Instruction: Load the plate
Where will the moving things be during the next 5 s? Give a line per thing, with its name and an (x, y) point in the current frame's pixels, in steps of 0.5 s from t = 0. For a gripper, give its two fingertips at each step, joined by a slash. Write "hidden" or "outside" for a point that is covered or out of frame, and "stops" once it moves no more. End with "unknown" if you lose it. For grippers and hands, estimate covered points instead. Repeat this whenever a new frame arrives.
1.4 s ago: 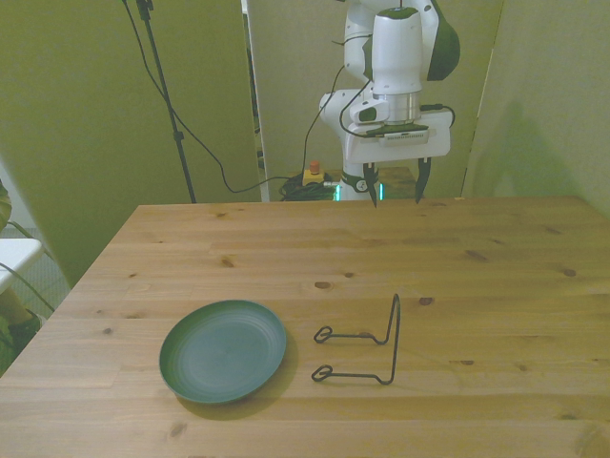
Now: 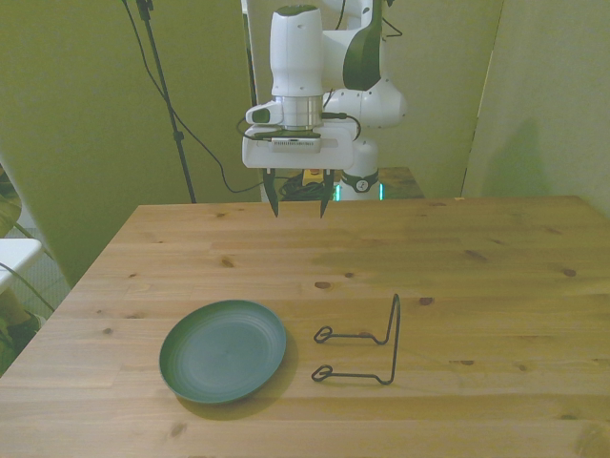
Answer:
green plate: (223, 352) (223, 352) (223, 352) (223, 352) (222, 352) (218, 352) (218, 352) (218, 352) (218, 352) (215, 352) (208, 352)
robot gripper: (276, 217)/(321, 218) (246, 243)/(294, 245) (216, 269)/(266, 273) (206, 295)/(259, 300) (225, 315)/(281, 320) (229, 329)/(283, 333) (231, 342)/(285, 345) (233, 348)/(288, 353) (227, 346)/(282, 352) (222, 343)/(276, 350) (232, 346)/(270, 350)

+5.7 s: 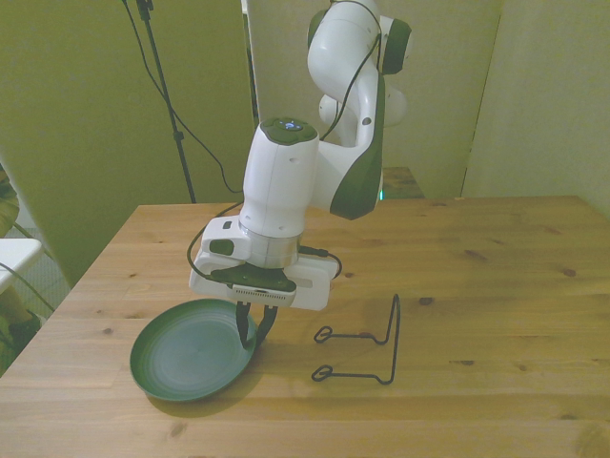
green plate: (194, 350) (188, 345) (189, 348) (194, 344) (219, 337) (243, 330) (274, 321) (330, 305) (360, 274) (380, 233) (369, 242)
robot gripper: (245, 348)/(255, 349) (242, 347)/(247, 348) (243, 343)/(248, 344) (258, 332)/(263, 334) (288, 320)/(293, 321) (318, 308)/(324, 309) (353, 292)/(359, 293) (409, 265)/(417, 264) (433, 230)/(441, 227) (446, 180)/(455, 177) (425, 191)/(435, 192)

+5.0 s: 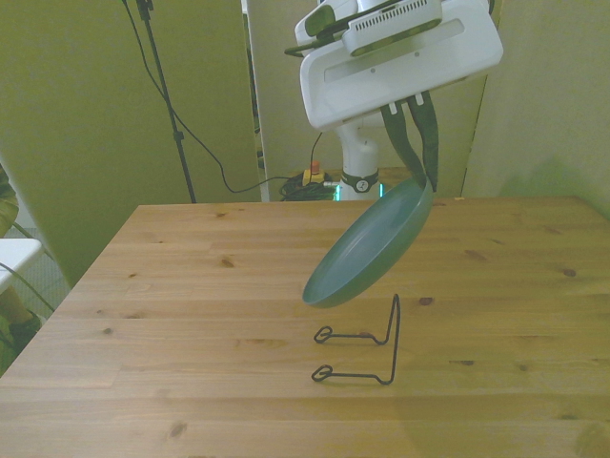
green plate: (369, 242) (354, 224) (362, 253) (368, 254) (363, 254) (366, 270) (364, 271) (352, 274) (350, 289) (352, 303) (354, 308)
robot gripper: (425, 191)/(435, 192) (403, 164)/(413, 168) (405, 195)/(415, 197) (407, 193)/(417, 194) (397, 189)/(407, 190) (396, 204)/(406, 205) (392, 207)/(401, 209) (376, 212)/(386, 214) (372, 229)/(382, 231) (374, 242)/(385, 244) (376, 248)/(386, 249)

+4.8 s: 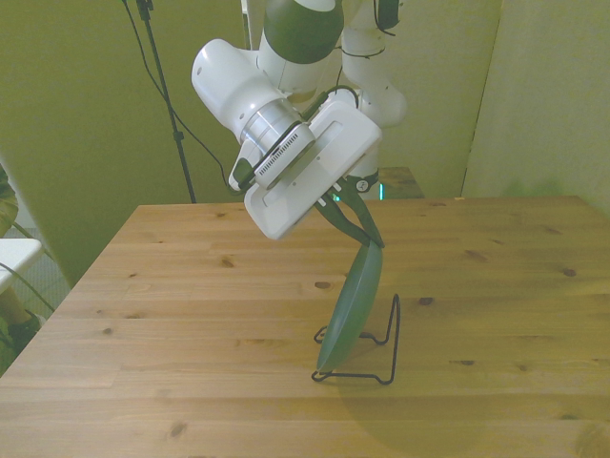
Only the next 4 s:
green plate: (352, 307) (358, 310) (364, 312) (365, 314) (359, 316) stops
black wire plate stand: (360, 344) (358, 344) (356, 343) (356, 343) (353, 342) stops
robot gripper: (374, 246)/(384, 248) (380, 250)/(390, 251) (386, 253)/(396, 254) (386, 257)/(396, 258) (382, 258)/(392, 259) (381, 261)/(392, 262) (381, 265)/(394, 261) (382, 273)/(408, 249) (390, 260)/(436, 216)

